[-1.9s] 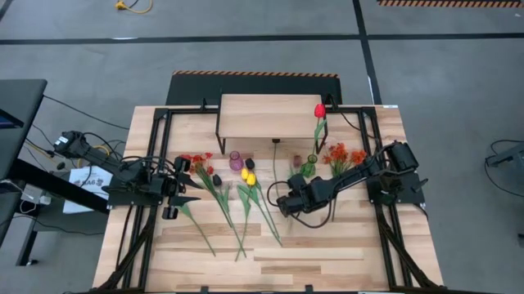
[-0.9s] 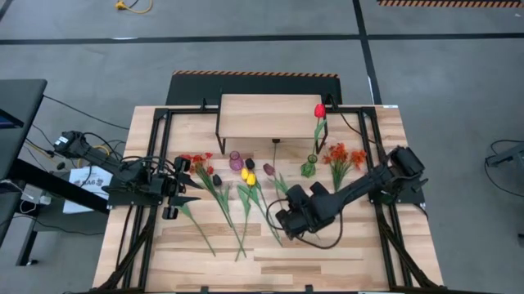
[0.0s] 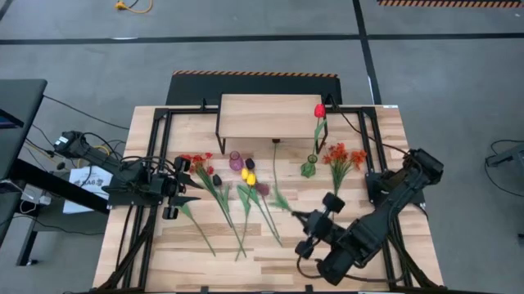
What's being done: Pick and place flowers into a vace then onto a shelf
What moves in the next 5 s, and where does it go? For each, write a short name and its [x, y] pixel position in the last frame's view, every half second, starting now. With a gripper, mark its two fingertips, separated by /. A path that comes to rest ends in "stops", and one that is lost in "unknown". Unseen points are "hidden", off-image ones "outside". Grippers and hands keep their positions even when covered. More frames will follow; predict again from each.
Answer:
purple tulip: [279, 203] [242, 237] [240, 224] [274, 193] [304, 155] [318, 131] [311, 130] [306, 128] [306, 126] [306, 125] [307, 122]
robot's right gripper: [293, 211]/[293, 211] [261, 232]/[261, 232] [258, 215]/[258, 215] [286, 186]/[286, 186] [320, 147]/[320, 147] [317, 137]/[317, 137] [310, 136]/[310, 136] stops

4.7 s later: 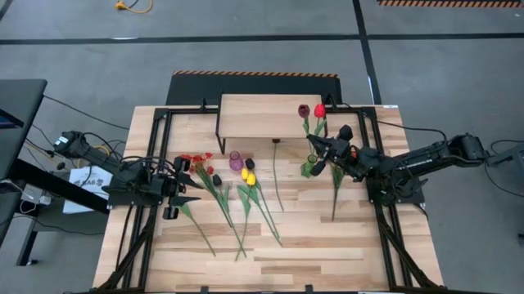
purple tulip: [306, 125] [307, 119] [308, 114] stops
robot's left gripper: [203, 190]/[201, 199] [203, 190]/[201, 199] [203, 190]/[201, 199] [203, 190]/[201, 199] [203, 190]/[201, 199] [203, 190]/[201, 199] [204, 189]/[202, 198] [213, 184]/[212, 193] [249, 166]/[250, 174] [280, 159]/[281, 166] [294, 152]/[296, 159]
robot's right gripper: [308, 135]/[308, 135] [305, 140]/[308, 136] [304, 148]/[306, 143] [304, 148]/[307, 144] [307, 144]/[311, 140] [307, 149]/[309, 145] [305, 180]/[306, 175] [308, 192]/[308, 187] [308, 193]/[309, 187] [308, 192]/[309, 187] [310, 199]/[310, 194]

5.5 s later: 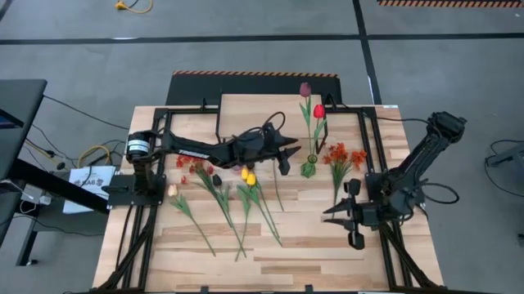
robot's left gripper: [298, 139]/[301, 145] [298, 131]/[301, 136] [300, 130]/[304, 135] [304, 128]/[308, 133] [303, 126]/[307, 131] [304, 126]/[308, 131] [305, 125]/[308, 130] stops

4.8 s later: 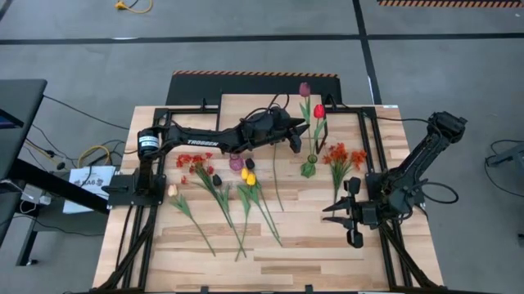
purple tulip: [307, 113] [308, 113] [308, 111] [308, 112] [309, 112] [309, 111] [310, 111] [309, 111] [310, 112] [315, 119] [315, 123]
robot's left gripper: [305, 120]/[309, 125] [306, 122]/[308, 125] [307, 124]/[307, 124] [308, 125]/[308, 125] [306, 123]/[309, 127] [306, 121]/[309, 126] [306, 119]/[310, 124] [312, 123]/[315, 128] [311, 125]/[314, 129] [314, 130]/[314, 131] [314, 135]/[314, 136]

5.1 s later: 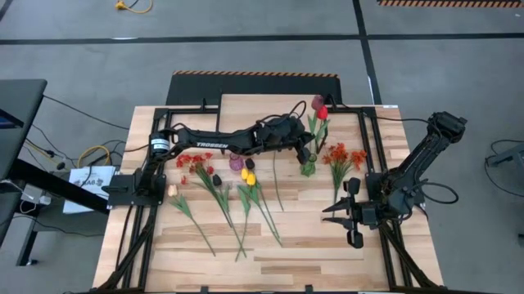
purple tulip: [314, 123] [316, 129] [317, 134] stops
robot's left gripper: [314, 136]/[314, 136] [315, 139]/[316, 141] [311, 145]/[315, 152] [302, 162]/[304, 170] [263, 197]/[263, 208] [238, 195]/[237, 204] [235, 200]/[236, 207] [243, 202]/[246, 208] [239, 212]/[243, 218] [240, 214]/[244, 220] [242, 217]/[246, 223]
robot's right gripper: [323, 219]/[323, 213] [323, 219]/[323, 213] [323, 219]/[323, 213] [323, 219]/[323, 213] [314, 208]/[314, 202] [285, 199]/[286, 194] stops

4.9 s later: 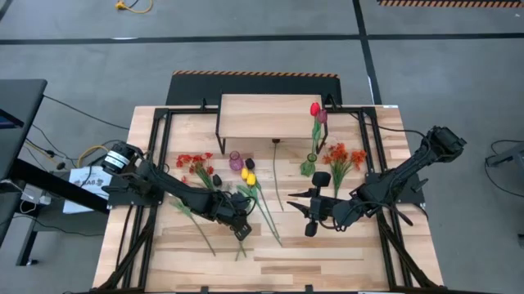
yellow tulip: [246, 206] [246, 206] [251, 208] [256, 210] [258, 207] [255, 197] [252, 187] [263, 195] [277, 204] stops
robot's left gripper: [242, 217]/[246, 223] [243, 216]/[247, 222] [244, 220]/[248, 226] [245, 219]/[247, 223] [244, 221]/[244, 222] [239, 212]/[239, 212] [240, 199]/[240, 199] [255, 208]/[255, 208] [271, 214]/[271, 214] stops
robot's right gripper: [287, 201]/[288, 196] [287, 201]/[288, 196] [287, 201]/[288, 196] [287, 201]/[288, 196] [287, 201]/[288, 196] [287, 201]/[288, 196] [284, 211]/[284, 204] [276, 219]/[276, 213] [277, 224]/[276, 214] [276, 223]/[275, 210] [273, 212]/[272, 202]

